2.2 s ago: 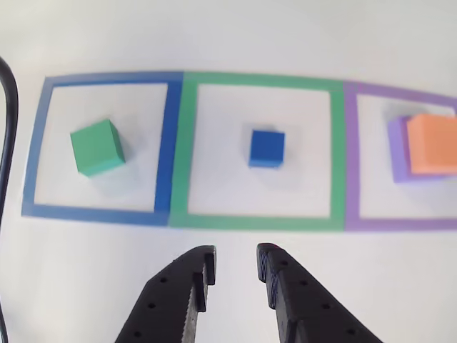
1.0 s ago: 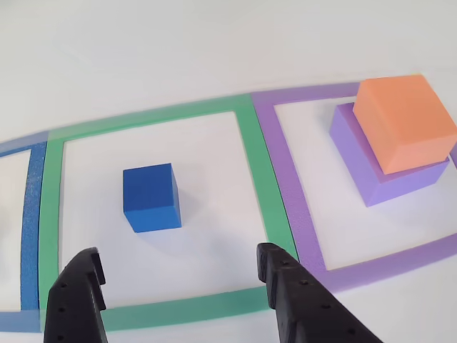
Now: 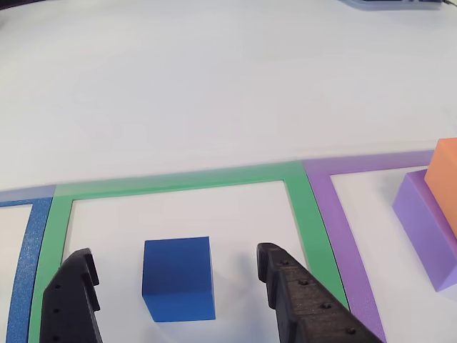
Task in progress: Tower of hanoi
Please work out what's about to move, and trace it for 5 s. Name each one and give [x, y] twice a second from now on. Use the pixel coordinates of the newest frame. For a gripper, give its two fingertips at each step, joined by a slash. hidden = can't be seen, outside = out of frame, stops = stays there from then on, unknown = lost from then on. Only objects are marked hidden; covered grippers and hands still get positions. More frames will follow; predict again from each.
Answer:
small blue cube: [179, 279] [202, 266] [223, 272] stops
orange cube: [456, 193] hidden hidden [456, 225] [452, 184] [446, 132] hidden hidden hidden hidden hidden
green cube: hidden hidden hidden [4, 272] [67, 199] [141, 104] [159, 150] [194, 248] [215, 304] [215, 315] [222, 308]
black robot gripper: [86, 250]/[263, 245] [97, 249]/[263, 245] [179, 245]/[265, 245] stops

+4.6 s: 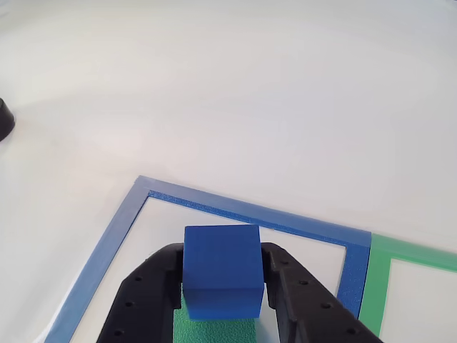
small blue cube: [223, 272] [223, 272] [210, 264] [191, 292] [133, 299] [62, 205] [0, 235] hidden hidden hidden hidden
orange cube: hidden hidden hidden hidden hidden [311, 121] [249, 144] [156, 239] [121, 268] [136, 287] [152, 285]
green cube: [215, 316] [224, 306] [226, 302] [205, 322] [145, 325] [77, 215] [10, 240] hidden hidden hidden hidden
black robot gripper: [179, 245]/[265, 245] [179, 245]/[265, 245] [146, 245]/[263, 245] [141, 247]/[263, 245] [215, 247]/[263, 245] [211, 247]/[263, 245] [100, 250]/[263, 245] [23, 266]/[263, 245] [0, 283]/[263, 245] [5, 281]/[263, 245] [31, 270]/[263, 245]

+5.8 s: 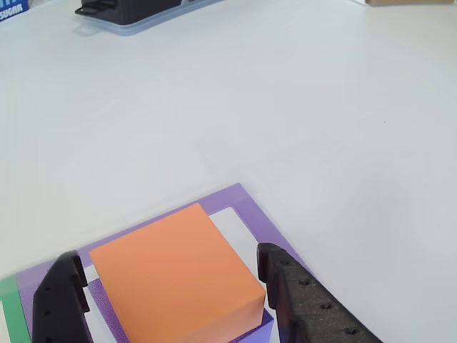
small blue cube: hidden hidden hidden hidden hidden [4, 218] hidden hidden hidden hidden [26, 249]
orange cube: [177, 282] [196, 273] [196, 273] [196, 272] [196, 272] [196, 272] [196, 272] [196, 272] [196, 272] [199, 303] [231, 275]
green cube: hidden hidden hidden hidden hidden [22, 227] [0, 242] hidden hidden hidden [49, 262]
black robot gripper: [73, 252]/[263, 245] [124, 247]/[265, 245] [124, 247]/[265, 245] [124, 247]/[265, 245] [124, 247]/[265, 245] [124, 247]/[265, 245] [124, 247]/[265, 245] [124, 247]/[265, 245] [124, 247]/[265, 245] [73, 252]/[263, 245] [166, 245]/[263, 245]

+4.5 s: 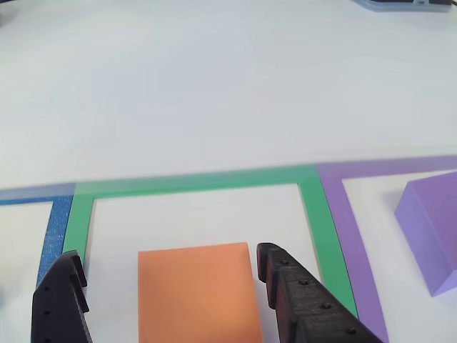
small blue cube: hidden [26, 249] [142, 96] [152, 122] [136, 200] [151, 230] [143, 266] [147, 287] [168, 287] [189, 287] [186, 269]
orange cube: [199, 303] [231, 275] [313, 150] [338, 189] [367, 278] [391, 307] [412, 329] [430, 342] [444, 342] [456, 342] [456, 342]
green cube: hidden [49, 262] [154, 112] [164, 142] [152, 231] [166, 263] [160, 300] [165, 322] [185, 324] [205, 326] [204, 309]
black robot gripper: [73, 252]/[263, 245] [166, 245]/[263, 245] [221, 248]/[263, 245] [182, 248]/[263, 245] [83, 251]/[263, 245] [81, 251]/[263, 245] [82, 251]/[263, 245] [82, 251]/[263, 245] [82, 251]/[263, 245] [82, 251]/[263, 245] [111, 247]/[263, 245]

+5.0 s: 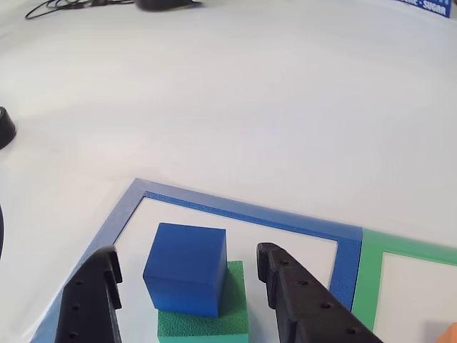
small blue cube: [186, 269] [223, 269] [223, 269] [223, 269] [223, 269] [223, 269] [223, 269] [223, 269] [223, 269] [217, 281] [251, 300]
orange cube: [456, 342] [456, 342] [456, 342] hidden hidden [241, 217] [146, 277] hidden hidden hidden hidden
green cube: [204, 309] [219, 307] [219, 307] [220, 342] [185, 334] [106, 214] [30, 293] hidden hidden hidden hidden
black robot gripper: [111, 247]/[263, 245] [181, 245]/[264, 245] [181, 245]/[264, 245] [181, 245]/[264, 245] [181, 245]/[264, 245] [181, 245]/[264, 245] [181, 245]/[264, 245] [181, 245]/[264, 245] [181, 245]/[264, 245] [166, 245]/[263, 245] [104, 248]/[263, 245]

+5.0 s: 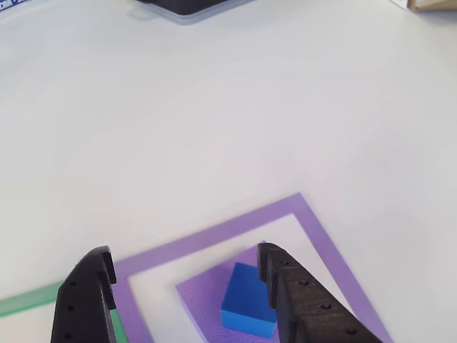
small blue cube: [251, 300] [373, 180] hidden hidden hidden hidden hidden hidden hidden hidden hidden
orange cube: hidden [189, 241] [307, 246] [370, 292] [393, 317] [431, 342] [456, 342] [456, 342] [456, 342] [404, 341] [373, 339]
green cube: hidden [31, 246] [107, 211] [151, 240] [145, 262] [134, 288] [169, 299] [164, 266] [208, 283] stops
black robot gripper: [104, 248]/[263, 245] [215, 247]/[263, 245] [225, 249]/[263, 245] [123, 247]/[263, 245] [53, 257]/[263, 245] [51, 257]/[263, 245] [51, 257]/[263, 245] [79, 251]/[263, 245] [152, 245]/[265, 245] stops

